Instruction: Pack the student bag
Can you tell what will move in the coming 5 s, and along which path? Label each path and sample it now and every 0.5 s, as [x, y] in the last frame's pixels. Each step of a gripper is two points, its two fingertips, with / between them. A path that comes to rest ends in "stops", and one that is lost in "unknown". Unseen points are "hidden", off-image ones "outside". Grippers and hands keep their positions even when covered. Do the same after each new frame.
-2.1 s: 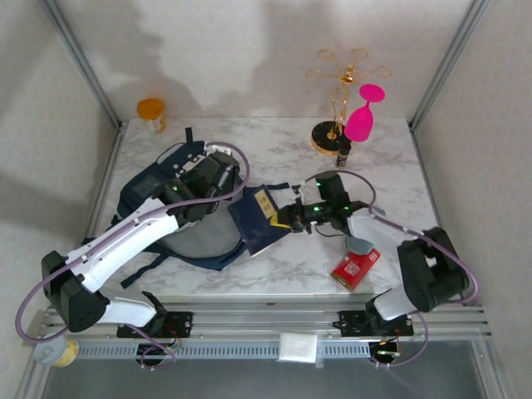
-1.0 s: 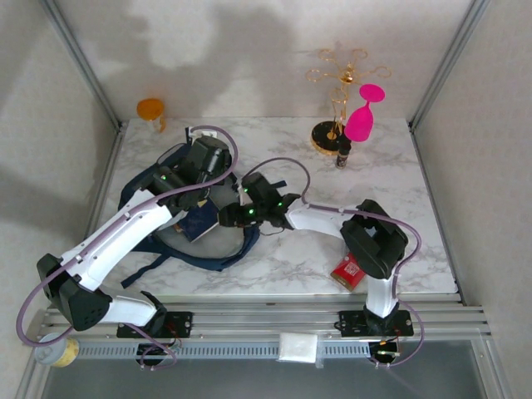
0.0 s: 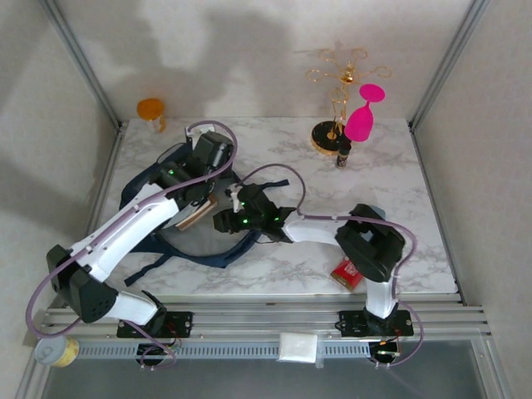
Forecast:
navy blue backpack: [190, 206] [194, 200] [197, 195] [198, 190] [199, 185] stops
robot's left gripper: [214, 156]/[215, 156] [237, 174]/[242, 173] [189, 204]/[208, 194] [157, 241]/[175, 224] [156, 244]/[168, 226] [169, 227]/[171, 223] [177, 220]/[177, 220] stops
robot's right gripper: [214, 221]/[222, 219] [256, 211]/[267, 210] [256, 233]/[269, 231] [244, 226]/[257, 225] [261, 195]/[274, 194] [220, 242]/[234, 237] [195, 243]/[208, 239] [199, 226]/[211, 224] [208, 227]/[217, 226] [203, 229]/[213, 225] [215, 232]/[220, 229]

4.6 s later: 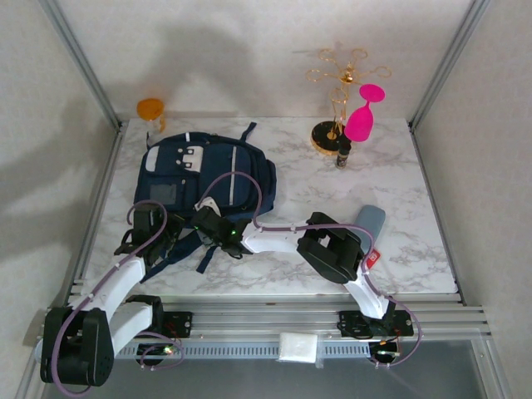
navy blue backpack: [203, 182] [203, 182] [203, 182] [202, 182] [202, 182] [201, 185] [197, 189] [197, 188] [193, 188] [188, 189] [185, 190]
robot's left gripper: [180, 222]/[180, 221] [179, 222]/[179, 221] [179, 222]/[179, 222] [178, 222]/[178, 222] [178, 222]/[178, 222] [168, 221]/[169, 221] [166, 225]/[173, 209] [197, 245]/[200, 230] [185, 227]/[185, 227] [164, 224]/[164, 224] [172, 224]/[172, 223]
robot's right gripper: [204, 229]/[212, 225] [215, 231]/[219, 227] [209, 244]/[216, 235] [195, 232]/[204, 224] [202, 227]/[204, 226] [219, 230]/[219, 230] [220, 239]/[220, 239] [220, 241]/[221, 241] [243, 233]/[243, 233] [241, 240]/[242, 240] [214, 247]/[225, 241]

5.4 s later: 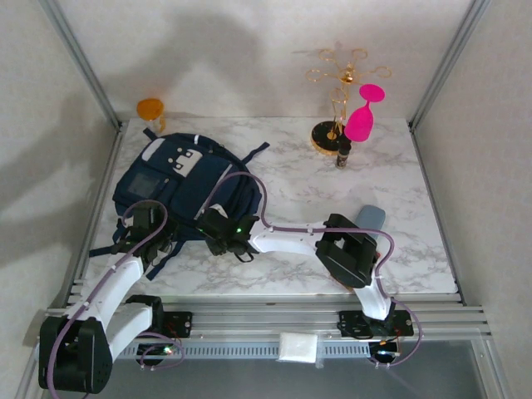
robot's left gripper: [172, 224]/[172, 224] [171, 225]/[171, 225] [166, 224]/[168, 221] [203, 243]/[211, 225] [210, 233]/[210, 233] [195, 237]/[195, 236] [198, 233]/[198, 232] [189, 224]/[189, 224] [187, 225]/[188, 225] stops
robot's right gripper: [214, 242]/[224, 237] [228, 235]/[228, 235] [237, 232]/[237, 232] [234, 235]/[234, 235] [237, 233]/[237, 233] [256, 213]/[257, 212] [300, 232]/[300, 232] [259, 221]/[273, 212] [249, 219]/[258, 205] [247, 221]/[252, 209] [242, 212]/[246, 200]

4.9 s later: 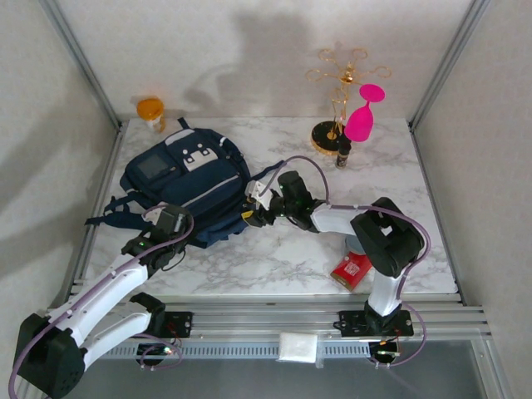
navy blue backpack: [186, 188] [185, 188] [185, 188] [185, 188] [185, 188] [184, 188] [188, 191] [210, 192] [225, 191] stops
robot's left gripper: [185, 227]/[186, 227] [178, 226]/[178, 225] [176, 225]/[176, 225] [176, 226]/[176, 226] [176, 227]/[176, 227] [175, 227]/[175, 227] [174, 227]/[174, 227] [177, 223]/[177, 223] [177, 222]/[188, 208] [197, 240]/[202, 230] [188, 235]/[188, 235]
robot's right gripper: [243, 215]/[248, 201] [250, 213]/[250, 213] [242, 219]/[247, 213] [231, 221]/[241, 212] [234, 217]/[242, 212] [239, 219]/[241, 217] [245, 227]/[245, 226] [235, 255]/[235, 255] [221, 252]/[221, 252] [220, 251]/[220, 251] [235, 249]/[236, 248]

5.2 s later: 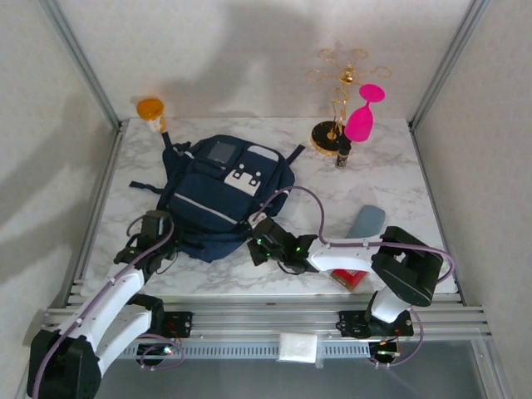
robot's left gripper: [175, 232]/[175, 232] [179, 240]/[188, 224] [190, 244]/[191, 243] [175, 239]/[176, 236] [180, 227]/[190, 216] [201, 227]/[213, 217] [201, 231]/[212, 222] [187, 220]/[196, 211] [188, 194]/[201, 185] [221, 217]/[238, 210] [235, 214]/[248, 210]
robot's right gripper: [252, 244]/[252, 244] [250, 242]/[250, 242] [253, 238]/[253, 238] [260, 221]/[261, 221] [256, 203]/[273, 201] [257, 191]/[268, 195] [255, 188]/[265, 192] [260, 186]/[260, 186] [263, 188]/[264, 188] [258, 194]/[258, 194] [256, 192]/[256, 193]

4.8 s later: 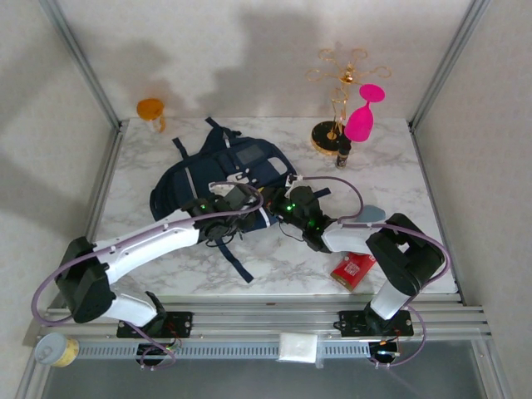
robot's left gripper: [231, 218]/[247, 213] [235, 214]/[245, 211] [236, 210]/[240, 209] [231, 204]/[232, 204] [232, 213]/[234, 212] [239, 213]/[247, 210] [242, 212]/[250, 209] [250, 206]/[255, 204] [244, 206]/[244, 206] [232, 222]/[238, 219] [239, 208]/[249, 203]
robot's right gripper: [257, 193]/[257, 193] [256, 192]/[256, 192] [257, 192]/[257, 192] [257, 189]/[257, 189] [264, 184]/[264, 185] stops

